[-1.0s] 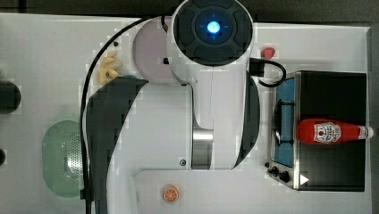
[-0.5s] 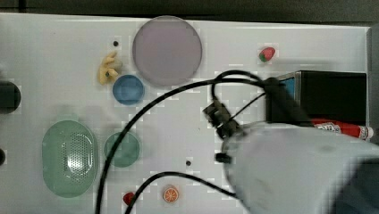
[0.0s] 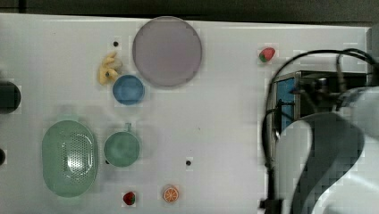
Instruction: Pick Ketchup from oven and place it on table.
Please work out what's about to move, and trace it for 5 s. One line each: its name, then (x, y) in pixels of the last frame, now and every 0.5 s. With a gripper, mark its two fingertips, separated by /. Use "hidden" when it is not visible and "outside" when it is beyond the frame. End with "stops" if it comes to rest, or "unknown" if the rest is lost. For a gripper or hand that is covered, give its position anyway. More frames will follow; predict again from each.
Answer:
red ketchup bottle: hidden (331, 131) (332, 130) (333, 128) (335, 127) (337, 127) stops
robot gripper: (352, 153)/(355, 117) (361, 152)/(362, 119) (351, 147)/(352, 118) (340, 142)/(342, 117) (313, 124)/(321, 107) (267, 91)/(288, 87) (222, 64)/(256, 72) (197, 91)/(222, 94) (189, 103)/(208, 104) (186, 98)/(207, 99) (196, 79)/(225, 81)

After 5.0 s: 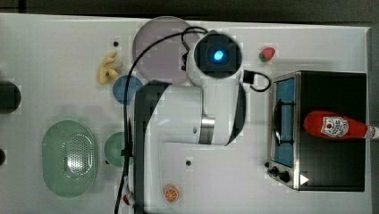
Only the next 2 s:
robot gripper: (195, 80)/(224, 83) (199, 63)/(236, 64) (198, 58)/(237, 59) (206, 58)/(245, 60) (211, 59)/(250, 61)

